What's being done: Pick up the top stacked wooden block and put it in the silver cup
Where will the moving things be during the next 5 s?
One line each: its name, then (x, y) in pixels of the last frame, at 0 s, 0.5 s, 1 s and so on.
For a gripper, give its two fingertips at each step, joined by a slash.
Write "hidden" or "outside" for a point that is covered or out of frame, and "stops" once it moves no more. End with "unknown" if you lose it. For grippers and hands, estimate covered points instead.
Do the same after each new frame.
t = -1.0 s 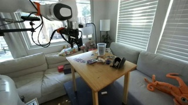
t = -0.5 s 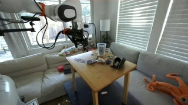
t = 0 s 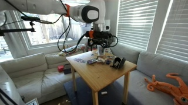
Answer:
light wooden block: (103, 60) (103, 60) (103, 60) (103, 60) (103, 60) (103, 60) (103, 60) hidden hidden hidden (101, 44)
gripper: (103, 52)/(92, 51) (113, 58)/(103, 59) (109, 56)/(101, 58) (107, 58)/(100, 60) (106, 59)/(99, 61) (106, 60)/(100, 61) (104, 61)/(102, 62) (101, 52)/(98, 52) (97, 43)/(94, 43) (99, 39)/(97, 40) (101, 40)/(99, 41)

